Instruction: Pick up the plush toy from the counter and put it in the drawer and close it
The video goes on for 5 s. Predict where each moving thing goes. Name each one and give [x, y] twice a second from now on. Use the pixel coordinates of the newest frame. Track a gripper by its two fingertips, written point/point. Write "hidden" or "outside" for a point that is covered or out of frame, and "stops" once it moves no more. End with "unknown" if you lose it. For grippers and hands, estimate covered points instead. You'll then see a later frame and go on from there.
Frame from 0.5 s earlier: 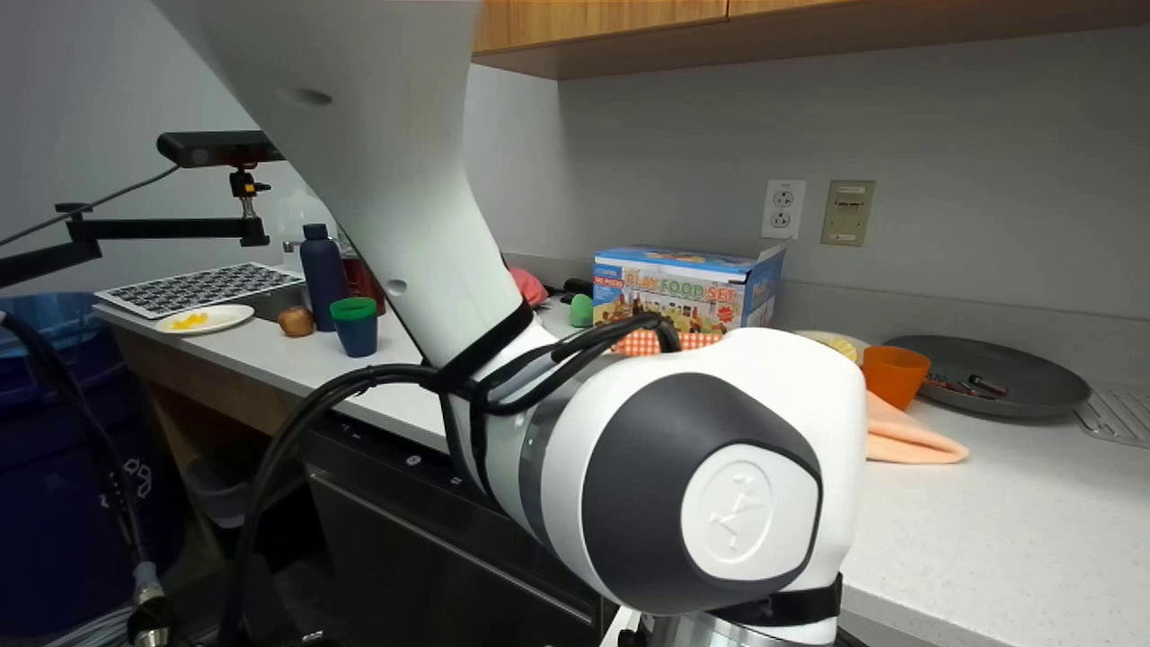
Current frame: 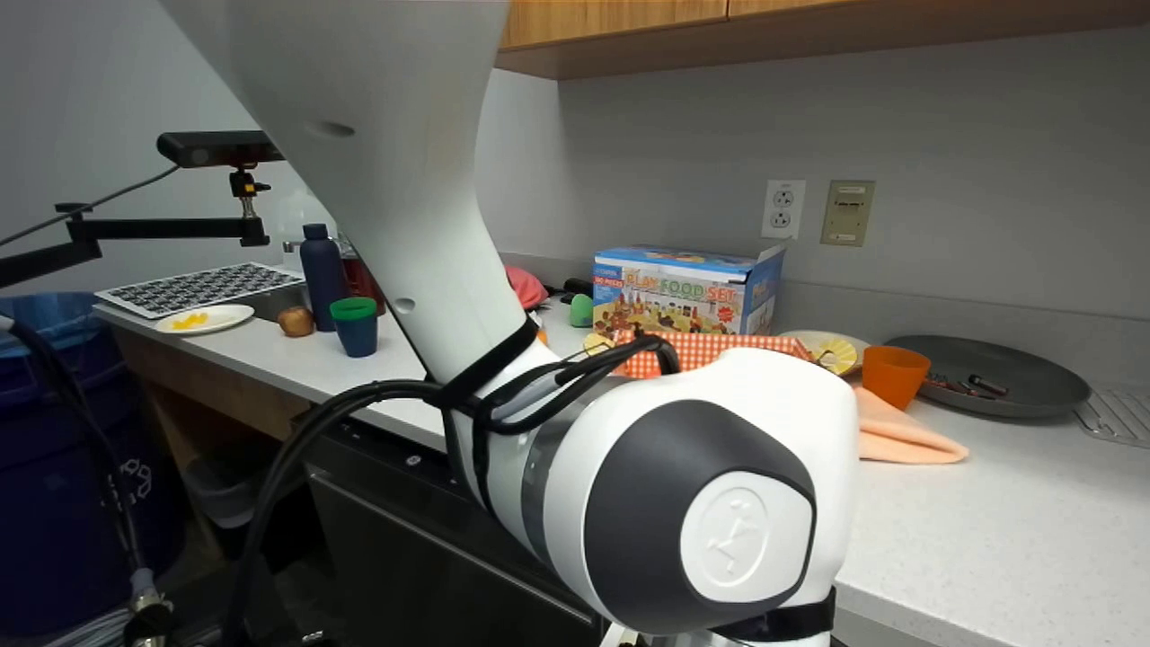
gripper: outside outside outside outside outside/[656, 611] [767, 636]/[675, 591] outside/[670, 615] outside/[652, 627] outside/[634, 604] outside/[616, 602] outside/[616, 601]

